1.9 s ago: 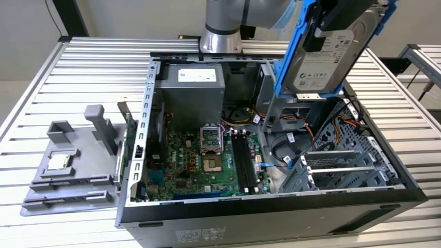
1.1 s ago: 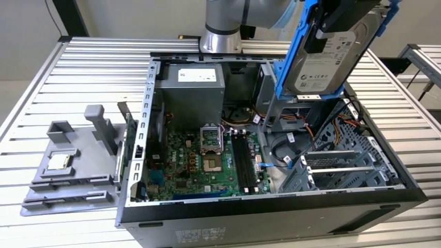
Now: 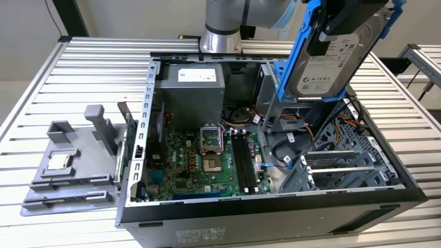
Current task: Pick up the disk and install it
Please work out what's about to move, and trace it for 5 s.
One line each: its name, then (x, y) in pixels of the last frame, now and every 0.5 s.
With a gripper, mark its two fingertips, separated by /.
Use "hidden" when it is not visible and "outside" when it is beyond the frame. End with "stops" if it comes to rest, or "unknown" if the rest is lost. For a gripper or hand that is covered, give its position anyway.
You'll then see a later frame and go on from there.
hard disk in blue caddy: (336, 50) (337, 53) (338, 54) (340, 55) (341, 57) (345, 61) (349, 65) (353, 69) (357, 74) (362, 79) (368, 84)
gripper: (312, 47)/(312, 47) (314, 49)/(314, 49) (315, 50)/(315, 50) (315, 51)/(315, 51) (317, 54)/(317, 54) (320, 56)/(320, 56) (324, 60)/(324, 60) (328, 64)/(328, 64) (333, 69)/(333, 69) (338, 74)/(338, 74) (344, 78)/(344, 78)

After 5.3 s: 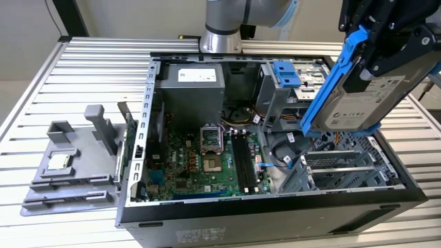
hard disk in blue caddy: (371, 87) (376, 91) (380, 95) (384, 99) (388, 103) (389, 106) (389, 106) (387, 107) (383, 111) (380, 114) (378, 118)
gripper: (348, 81)/(348, 81) (355, 85)/(355, 85) (359, 87)/(359, 87) (364, 91)/(364, 91) (367, 96)/(367, 96) (368, 101)/(368, 101) (367, 102)/(367, 102) (367, 102)/(367, 102) (362, 107)/(362, 107) (359, 110)/(359, 110) (357, 114)/(357, 114)

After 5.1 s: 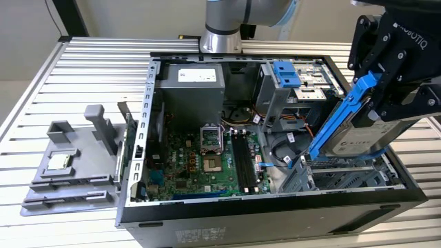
hard disk in blue caddy: (377, 119) (376, 123) (374, 126) (371, 129) (369, 131) (367, 134) (365, 136) (363, 139) (361, 142) (361, 142) (348, 156)
gripper: (357, 115)/(357, 115) (356, 119)/(356, 119) (356, 122)/(356, 122) (353, 125)/(353, 125) (350, 127)/(350, 127) (349, 128)/(349, 128) (347, 131)/(347, 131) (344, 135)/(344, 135) (341, 138)/(341, 138) (341, 138)/(341, 138) (333, 109)/(360, 162)

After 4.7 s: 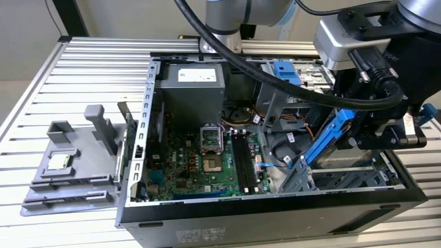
hard disk in blue caddy: (361, 142) (339, 165) (325, 179) stops
gripper: (341, 138)/(341, 138) (333, 109)/(360, 162) (333, 109)/(360, 162) (334, 108)/(360, 161) (334, 107)/(361, 160) (339, 107)/(367, 159) (345, 107)/(373, 158) (345, 106)/(372, 155) (345, 111)/(375, 161) (349, 112)/(380, 162) (354, 112)/(386, 161)

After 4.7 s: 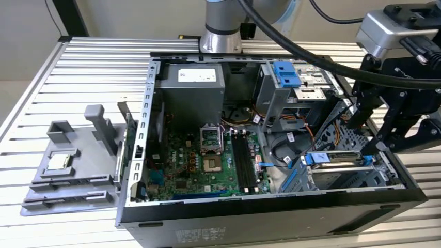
gripper: (351, 112)/(382, 161) (357, 112)/(389, 160) (358, 112)/(390, 161) (356, 111)/(387, 159) (359, 110)/(389, 158) (353, 109)/(381, 155) (346, 101)/(371, 144) (347, 101)/(374, 144) stops

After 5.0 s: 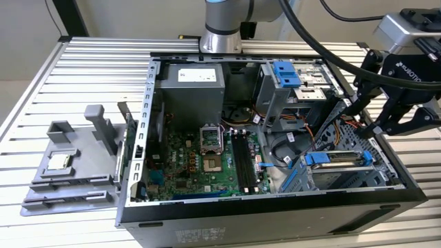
gripper: (350, 101)/(377, 143) (349, 102)/(376, 145) (349, 104)/(376, 146) (349, 105)/(377, 147) (350, 105)/(378, 147) (350, 106)/(377, 147) (350, 106)/(377, 147) (350, 106)/(377, 148) (357, 130)/(357, 130) stops

